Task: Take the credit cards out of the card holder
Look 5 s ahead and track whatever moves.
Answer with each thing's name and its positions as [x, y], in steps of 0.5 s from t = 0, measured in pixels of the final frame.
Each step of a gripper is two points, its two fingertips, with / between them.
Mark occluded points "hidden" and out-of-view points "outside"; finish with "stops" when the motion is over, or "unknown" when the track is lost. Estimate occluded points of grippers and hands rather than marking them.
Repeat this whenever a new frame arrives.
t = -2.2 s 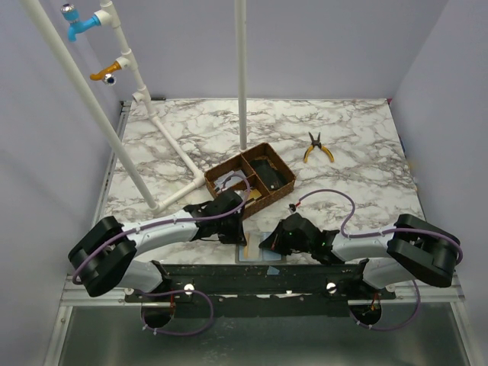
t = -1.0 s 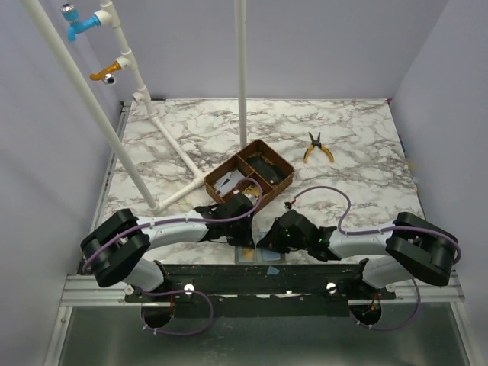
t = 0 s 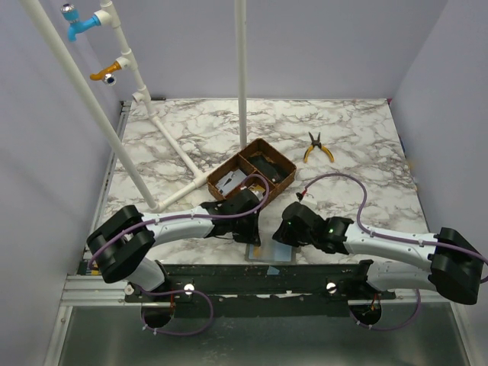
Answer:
gold credit card: [256, 245] [260, 246] [263, 246] [264, 246] stops
robot's left gripper: [260, 244]/[260, 244] [263, 246]/[263, 246] [270, 244]/[270, 244] [272, 244]/[272, 244] [275, 244]/[275, 244] [278, 243]/[278, 243] [285, 243]/[285, 243] [286, 248]/[286, 248] [286, 241]/[286, 241] [261, 241]/[261, 241] [260, 243]/[260, 243]
robot's right gripper: [274, 236]/[277, 237] [275, 238]/[281, 239] [278, 235]/[288, 238] [294, 241]/[298, 242] [284, 243]/[285, 243] [282, 241]/[284, 242] [290, 234]/[293, 235] [297, 230]/[300, 231] [288, 233]/[292, 235] [276, 235]/[280, 236] [275, 239]/[279, 241]

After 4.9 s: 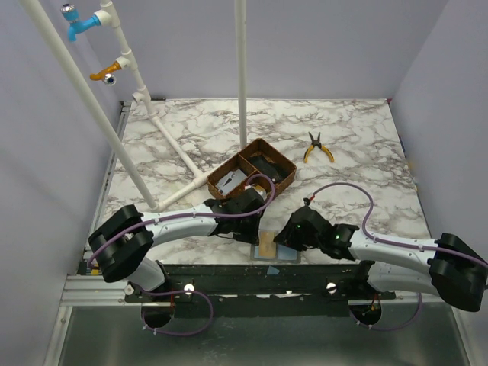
gold credit card: [267, 245] [268, 245] [269, 245] [269, 245] [270, 244] [271, 244] [273, 244] [278, 244] [281, 243] [284, 242] [284, 238]
robot's right gripper: [275, 239]/[279, 240] [274, 240]/[278, 242] [274, 242]/[277, 243] [275, 243]/[276, 243] [277, 243]/[277, 243] [278, 242]/[278, 242] [281, 242]/[281, 242] [286, 242]/[286, 242] [290, 241]/[290, 241] [291, 238]/[291, 238] [290, 234]/[290, 234]

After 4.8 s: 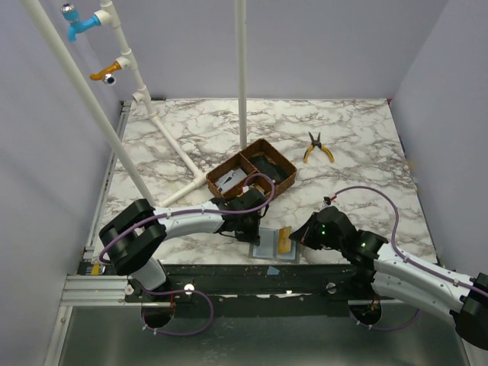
gold credit card: [284, 239] [283, 235] [278, 221] [272, 215] [270, 214] [266, 213] [257, 207] [248, 191] [247, 179] [251, 179] [248, 191]
robot's left gripper: [258, 242]/[258, 242] [253, 231]/[269, 232] [260, 225]/[277, 223] [269, 221]/[279, 216] [274, 216]/[275, 216] [271, 220]/[271, 220] [261, 214]/[261, 214] [253, 200]/[253, 200] [247, 187]/[247, 187] [250, 183]/[250, 183] [246, 188]/[247, 188]
robot's right gripper: [291, 235]/[291, 235] [289, 231]/[289, 231] [285, 217]/[285, 217] [281, 212]/[281, 212] [279, 211]/[279, 211] [273, 206]/[287, 216] [280, 202]/[295, 215] [291, 195]/[306, 212] [298, 179]/[314, 198] [306, 175]/[322, 195] [303, 174]/[320, 193]

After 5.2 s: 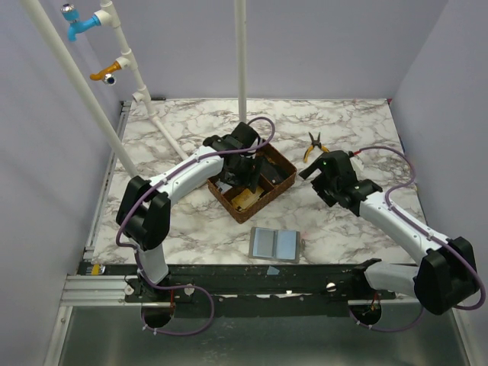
robot's left gripper: [237, 187]/[255, 191] [237, 183]/[257, 186] [230, 201]/[252, 201] [224, 214]/[245, 213] [227, 218]/[247, 217] [226, 222]/[246, 220] [225, 226]/[245, 223] [226, 227]/[246, 224] [227, 228]/[247, 225] [227, 228]/[247, 225] [228, 232]/[246, 229]
robot's right gripper: [302, 174]/[319, 192] [296, 175]/[314, 192] [279, 190]/[301, 201] [271, 208]/[294, 217] [263, 217]/[287, 223] [255, 229]/[278, 232] [255, 237]/[273, 238] [256, 241]/[273, 242] [259, 243]/[273, 244] [265, 244]/[271, 244] [267, 244]/[267, 244]

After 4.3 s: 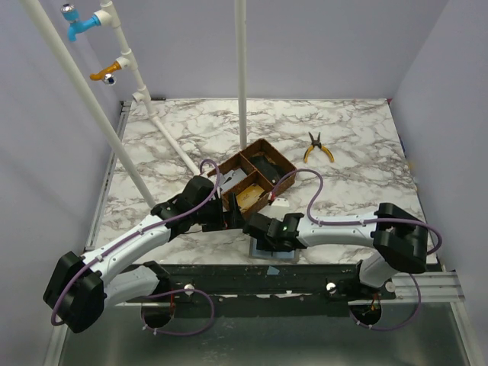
robot's left gripper: [227, 228]/[247, 225] [227, 229]/[247, 227] [235, 237]/[244, 235] [248, 245]/[249, 245] [254, 242]/[255, 242] [260, 242]/[260, 242] [263, 244]/[264, 244] [268, 245]/[269, 245] [271, 247]/[271, 247] [277, 246]/[277, 246] [283, 248]/[284, 248]
robot's right gripper: [262, 244]/[273, 244] [267, 244]/[267, 244] [267, 244]/[267, 244] [267, 246]/[267, 246] [270, 249]/[270, 249] [270, 249]/[270, 249] [274, 250]/[274, 250] [275, 249]/[275, 249] [274, 242]/[276, 243] [282, 235]/[290, 237] [289, 235]/[297, 238]

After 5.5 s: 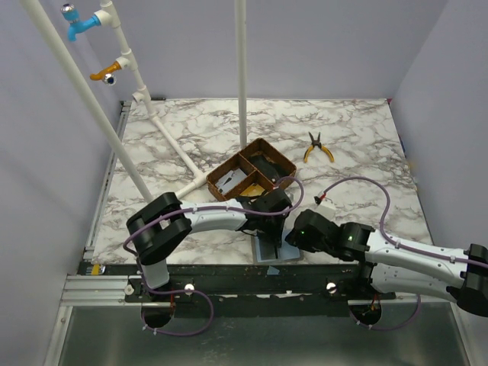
robot's left gripper: [281, 246]/[281, 246] [274, 242]/[274, 242] [259, 246]/[259, 246] [260, 246]/[261, 246] stops
robot's right gripper: [286, 238]/[294, 240] [277, 240]/[284, 243] [273, 243]/[279, 245] [274, 244]/[278, 245] [275, 245]/[277, 246] [276, 246]/[277, 247] stops

